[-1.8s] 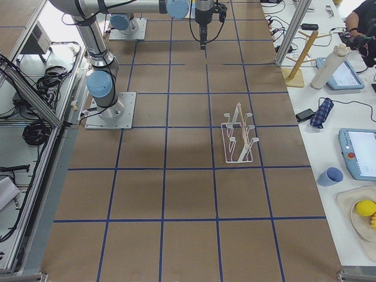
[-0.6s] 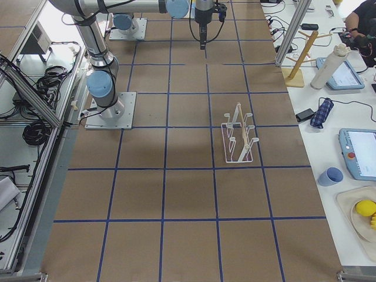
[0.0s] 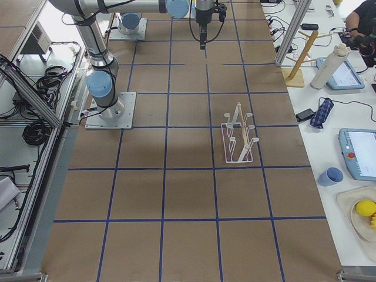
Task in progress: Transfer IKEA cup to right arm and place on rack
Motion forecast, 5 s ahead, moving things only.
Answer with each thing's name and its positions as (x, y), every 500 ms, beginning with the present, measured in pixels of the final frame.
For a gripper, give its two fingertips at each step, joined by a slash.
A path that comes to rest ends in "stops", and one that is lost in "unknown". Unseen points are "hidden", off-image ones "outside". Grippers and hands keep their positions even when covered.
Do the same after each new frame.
robot's left gripper: outside outside outside outside outside outside outside/(194, 0) outside/(195, 0) outside outside outside

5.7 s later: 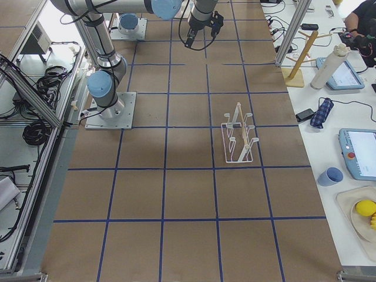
robot's left gripper: outside (201, 5)/(201, 5) (198, 0)/(198, 0) outside outside outside outside outside (197, 1)/outside (198, 1)/outside (202, 4)/outside
robot's right gripper: (193, 30)/(187, 46) (196, 14)/(186, 31) (202, 7)/(185, 17) (211, 5)/(193, 10) (212, 1)/(194, 5) outside/(190, 1) outside outside outside outside outside/(202, 4)

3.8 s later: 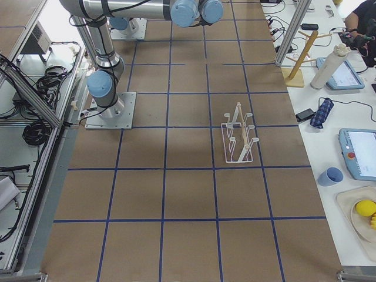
yellow cup: hidden hidden hidden hidden (201, 39) (207, 59) (214, 83) (220, 97) (225, 104) (228, 110) (228, 114)
robot's left gripper: outside (197, 2)/outside (201, 3)/outside (201, 9)/outside (198, 20)/(202, 8) (196, 18)/(199, 15) (195, 1)/(195, 6) outside outside stops
robot's right gripper: outside outside outside (213, 6)/(201, 13) (207, 29)/(199, 37) (213, 52)/(207, 60) (219, 77)/(216, 86) (226, 96)/(225, 106) (230, 100)/(230, 110) (230, 103)/(230, 113) (231, 106)/(232, 116)

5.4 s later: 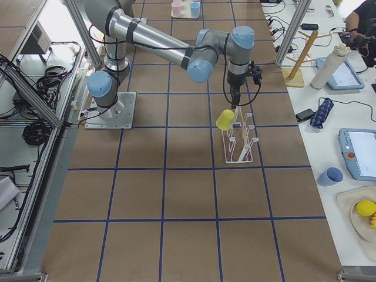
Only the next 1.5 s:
robot's right gripper: (232, 94)/(234, 107) (219, 64)/(222, 77) (207, 41)/(209, 52) (204, 36)/(205, 47)

